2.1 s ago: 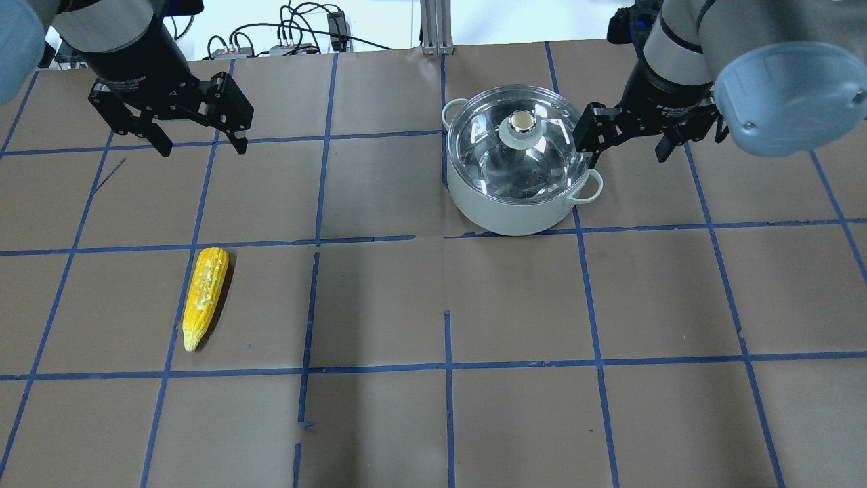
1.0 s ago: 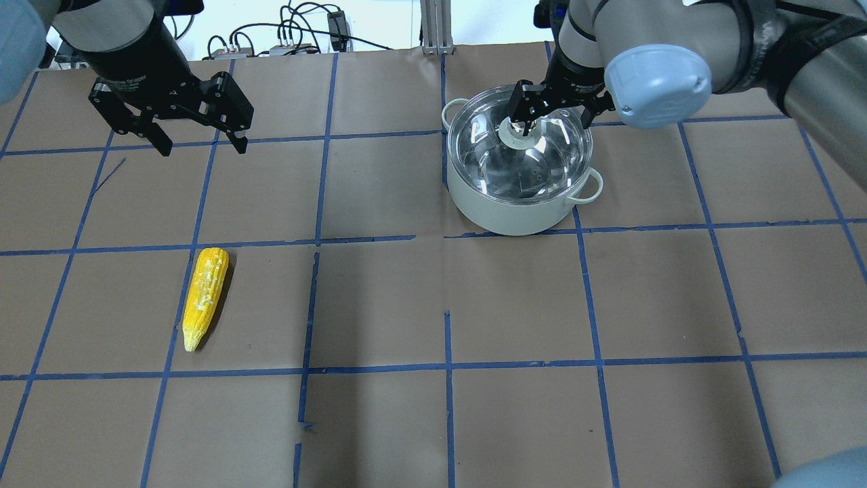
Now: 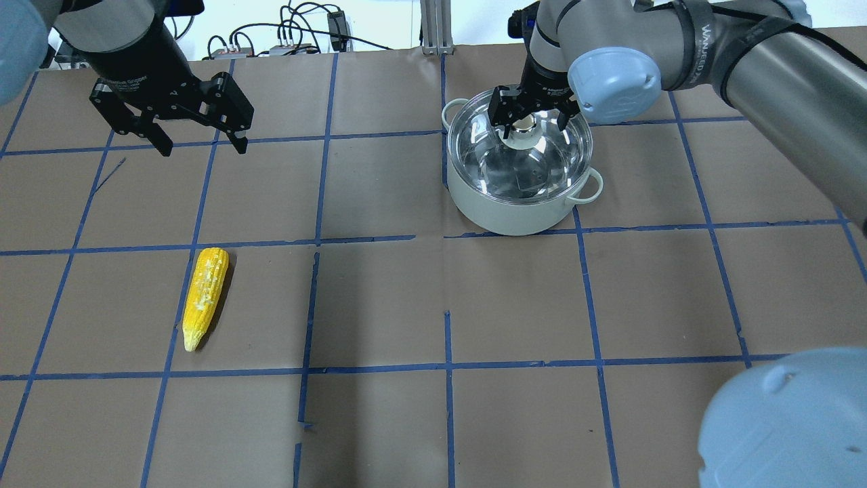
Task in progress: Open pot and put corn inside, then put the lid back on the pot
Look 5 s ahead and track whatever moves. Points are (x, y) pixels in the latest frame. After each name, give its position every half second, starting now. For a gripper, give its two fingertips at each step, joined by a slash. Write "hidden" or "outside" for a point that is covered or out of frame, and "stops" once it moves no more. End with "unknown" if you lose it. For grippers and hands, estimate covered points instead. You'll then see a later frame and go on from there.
glass pot lid: (520, 144) (520, 144) (521, 144) (536, 142) (551, 141) (567, 141) (608, 173) (646, 203) (653, 210) (655, 198) (672, 152)
yellow corn cob: (205, 297) (205, 297) (205, 297) (205, 297) (205, 297) (205, 297) (205, 297) (205, 297) (204, 297) (209, 292) (248, 253)
robot's left gripper: (172, 150)/(241, 148) (172, 150)/(241, 148) (173, 151)/(242, 149) (172, 150)/(241, 147) (171, 154)/(239, 151) (173, 185)/(229, 185) (183, 231)/(230, 234) (180, 262)/(223, 266) (189, 281)/(227, 285) (197, 279)/(216, 281) (244, 233)/(257, 233)
robot's right gripper: (506, 135)/(557, 128) (499, 134)/(549, 126) (506, 133)/(540, 127) (510, 132)/(537, 127) (517, 121)/(546, 117) (555, 125)/(587, 120) (618, 154)/(651, 150) (632, 191)/(665, 186) (639, 197)/(672, 194) (640, 189)/(673, 185) (657, 140)/(693, 134)

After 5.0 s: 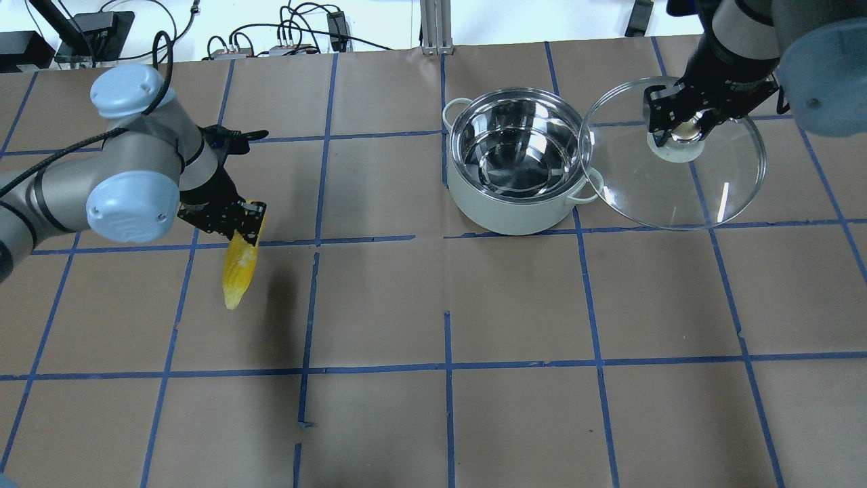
glass pot lid: (673, 152) (665, 153) (661, 157) (664, 157) (660, 156) (652, 150) (643, 143) (563, 133) (518, 132) (519, 137) (521, 143)
yellow corn cob: (242, 259) (313, 198) (415, 152) (499, 137) (512, 148) (510, 153) stops
robot's left gripper: (239, 239)/(252, 239) (308, 173)/(323, 171) (407, 131)/(421, 129) (486, 116)/(500, 113) (502, 130)/(516, 127) (472, 123)/(520, 118) (389, 92)/(444, 88) (239, 124)/(301, 122) (172, 154)/(243, 152) stops
robot's right gripper: (657, 141)/(692, 136) (650, 141)/(684, 136) (648, 145)/(682, 140) (650, 145)/(684, 140) (646, 142)/(680, 138) (644, 132)/(679, 127) (629, 129)/(663, 125) (546, 115)/(577, 110) (499, 121)/(527, 116) (503, 121)/(530, 116) (507, 128)/(535, 123)

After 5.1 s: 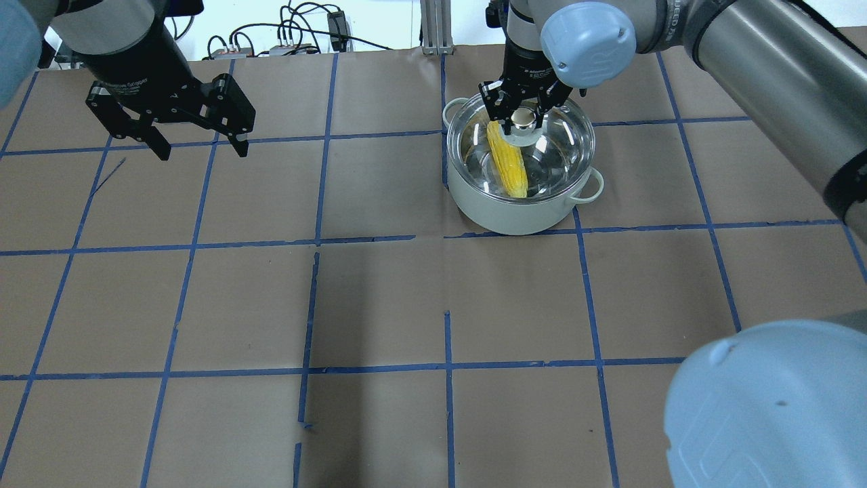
robot's right gripper: (507, 131)/(535, 125) (508, 138)/(535, 132) (507, 135)/(534, 130) (508, 128)/(536, 123) (508, 124)/(536, 119) (501, 119)/(540, 112) (499, 117)/(552, 106) (529, 136)/(590, 125) (553, 181)/(619, 169) (574, 177)/(642, 166) (583, 168)/(653, 158)

